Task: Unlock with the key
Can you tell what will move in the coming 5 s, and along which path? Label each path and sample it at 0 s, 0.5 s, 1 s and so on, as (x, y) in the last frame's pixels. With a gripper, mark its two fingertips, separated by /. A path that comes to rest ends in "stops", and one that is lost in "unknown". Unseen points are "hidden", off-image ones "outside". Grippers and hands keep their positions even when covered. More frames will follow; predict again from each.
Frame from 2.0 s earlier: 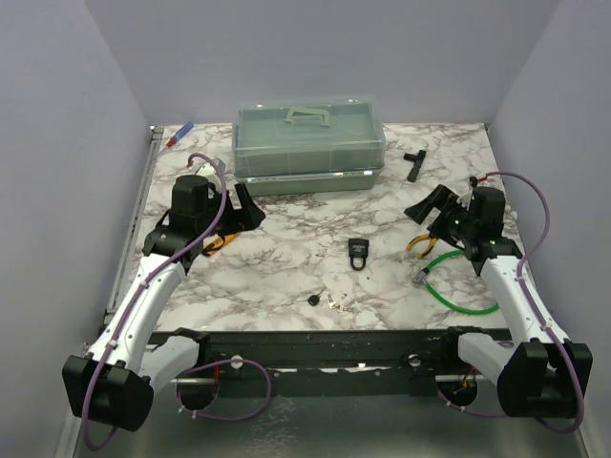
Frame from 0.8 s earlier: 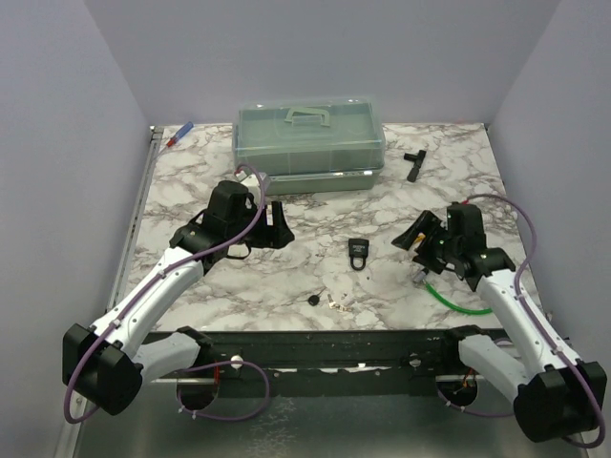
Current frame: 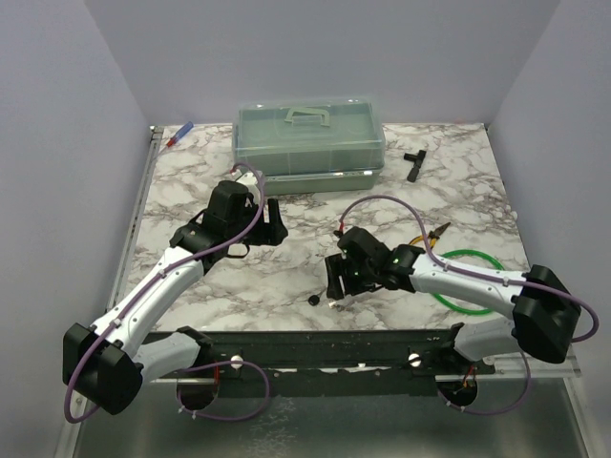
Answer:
robot's left gripper: (264, 230)/(287, 232) (261, 229)/(285, 231) (261, 229)/(285, 231) (261, 229)/(284, 231) (265, 231)/(288, 233) (277, 239)/(296, 237) (287, 258)/(303, 253) (261, 232)/(283, 231) stops
robot's right gripper: (328, 294)/(347, 289) (326, 301)/(341, 295) (332, 304)/(339, 301) (332, 302)/(332, 302) (336, 301)/(336, 301) (335, 286)/(335, 286) (332, 283)/(332, 283) (324, 298)/(344, 294) (330, 299)/(348, 299) (336, 301)/(348, 301) (337, 300)/(344, 300)

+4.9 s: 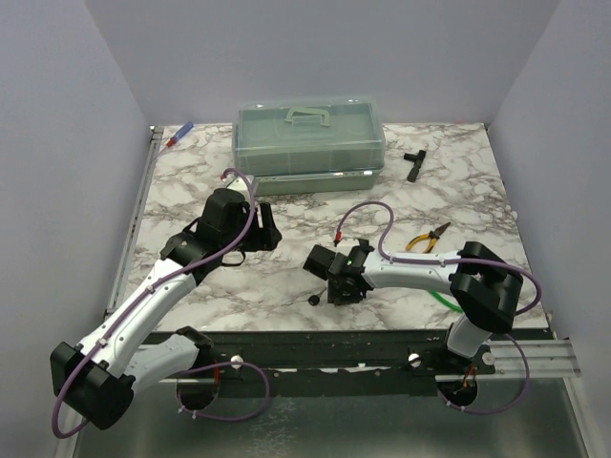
robot's left gripper: (258, 234)/(280, 235) (258, 234)/(280, 235) (269, 248)/(290, 246) (267, 240)/(289, 239) (254, 239)/(277, 240) (253, 238)/(276, 239) (252, 239)/(276, 240) (258, 241)/(280, 242) stops
robot's right gripper: (336, 300)/(345, 300) (338, 299)/(342, 299) (339, 292)/(340, 292) (328, 287)/(346, 288) (331, 291)/(347, 293) (335, 294)/(345, 295) (335, 294)/(340, 295) (336, 290)/(336, 290) (327, 289)/(338, 289) (325, 294)/(339, 293) (327, 300)/(340, 299)

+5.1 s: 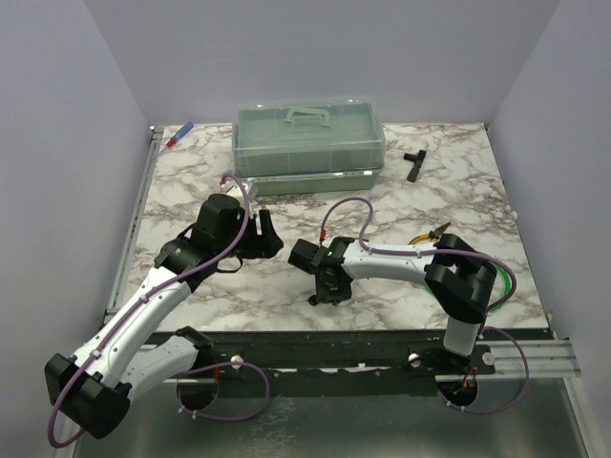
small silver keys on ring: (334, 301) (334, 301) hidden hidden hidden hidden hidden hidden hidden (328, 253) (328, 251)
robot's left gripper: (261, 242)/(283, 243) (261, 242)/(283, 243) (262, 243)/(284, 244) (273, 253)/(293, 250) (296, 258)/(311, 252) (319, 266)/(331, 261) (331, 266)/(337, 264) (337, 264)/(337, 264) (332, 253)/(332, 253) (336, 242)/(336, 242) (337, 236)/(337, 236)
robot's right gripper: (327, 300)/(339, 299) (330, 300)/(335, 299) (332, 298)/(336, 297) (332, 292)/(336, 292) (333, 286)/(337, 286) (331, 281)/(335, 280) (329, 276)/(333, 276) (324, 277)/(340, 275) (324, 270)/(346, 268) (318, 265)/(331, 261) (328, 255)/(338, 251)

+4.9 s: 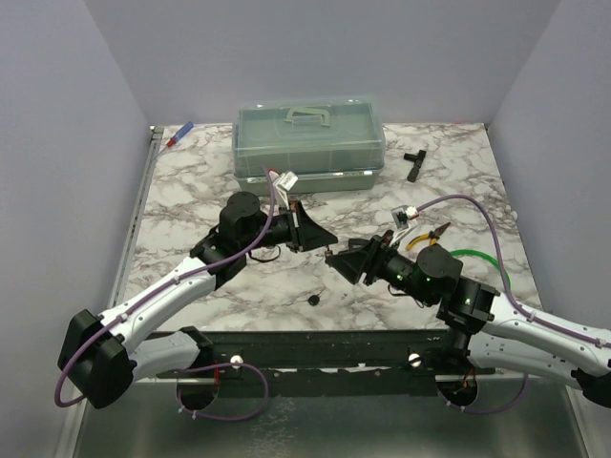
small silver keys on ring: (328, 251) (328, 249) (327, 251) (327, 254) (327, 254) (337, 252) (379, 227) (426, 193) (427, 195) (425, 202) (420, 199)
green cable lock: (464, 281) (464, 281) (464, 281) (464, 281) (464, 281) (464, 281) (464, 281) (464, 281) (464, 281) (464, 281) (438, 273)
robot's left gripper: (337, 238)/(337, 238) (339, 234)/(339, 234) (340, 232)/(340, 232) (338, 233)/(338, 233) (338, 233)/(338, 233) (334, 230)/(340, 233) (331, 233)/(349, 239) (388, 247)/(408, 259) (416, 261)/(433, 274) (422, 266)/(427, 270) (419, 272)/(420, 273)
robot's right gripper: (328, 256)/(338, 252) (324, 253)/(330, 250) (323, 251)/(327, 248) (326, 247)/(329, 245) (325, 247)/(325, 247) (325, 249)/(325, 249) (383, 227)/(383, 227) (426, 189)/(426, 189) (428, 190)/(428, 190) (423, 197)/(423, 197) (426, 197)/(426, 197)

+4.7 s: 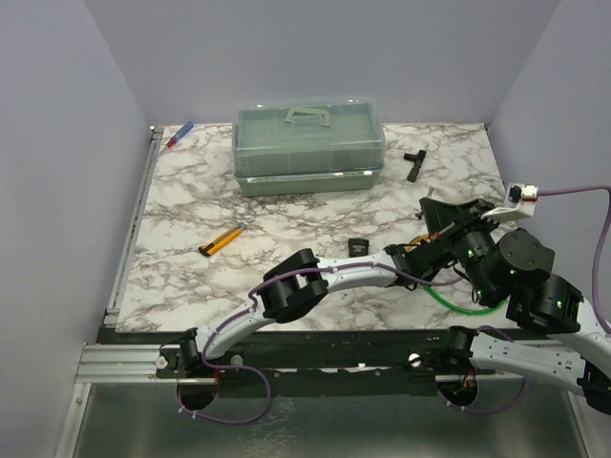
small silver keys on ring: (425, 203) (417, 196) (409, 189) (387, 190) (371, 204) (379, 216) (390, 219) (399, 214) (400, 212) (385, 219) (377, 225)
green cable lock: (464, 281) (424, 269) (385, 256) (351, 256) (338, 261) (339, 261) (343, 260) (356, 260) (341, 248) (289, 259) (289, 259)
robot's left gripper: (424, 269)/(425, 269) (416, 271)/(417, 272) (383, 255)/(384, 256) (301, 250)/(302, 250) (276, 266)/(287, 263) (300, 257)/(316, 259) (307, 261)/(308, 261) (323, 264)/(323, 264) (309, 249)/(309, 249) (266, 273)/(266, 273) (267, 261)/(291, 255)
robot's right gripper: (424, 198)/(424, 198) (430, 193)/(430, 193) (421, 183)/(421, 183) (388, 180)/(388, 180) (360, 204)/(360, 204) (380, 214)/(380, 214) (389, 218)/(389, 218) (397, 214)/(397, 214) (403, 208)/(403, 208) (387, 215)/(387, 215) (380, 225)/(380, 225)

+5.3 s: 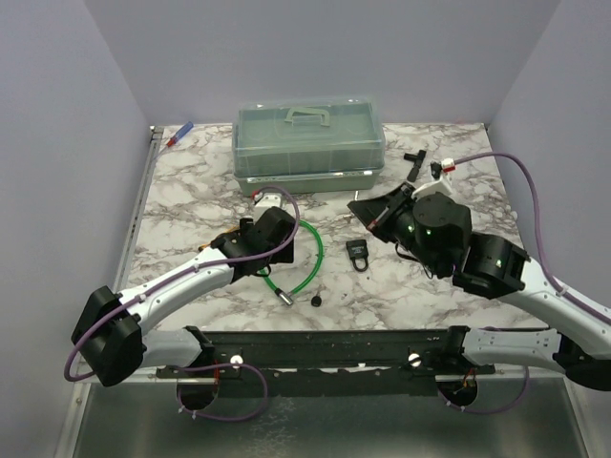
small silver keys on ring: (353, 205) (328, 217) (325, 219) (362, 245) (376, 258) (376, 268) (353, 274) (347, 268) (342, 279) (342, 287) (341, 294)
green cable lock: (289, 259) (289, 259) (289, 259) (289, 259) (283, 260) (270, 263) (267, 264) (267, 264) (267, 264) (265, 264) (268, 254)
robot's left gripper: (260, 248)/(287, 250) (250, 238)/(270, 252) (260, 256)/(265, 278) (268, 271)/(266, 292) (283, 284)/(282, 289) (284, 291)/(284, 292) (285, 276)/(286, 293) (284, 268)/(292, 299) (284, 281)/(289, 310) (294, 283)/(297, 303) (295, 296)/(295, 299)
robot's right gripper: (352, 204)/(352, 204) (329, 211)/(329, 211) (327, 212)/(327, 212) (364, 243)/(364, 243) (389, 250)/(389, 250) (386, 260)/(386, 260) (355, 265)/(355, 265) (346, 263)/(346, 263) (341, 276)/(341, 276) (340, 282)/(340, 282) (340, 289)/(340, 289)

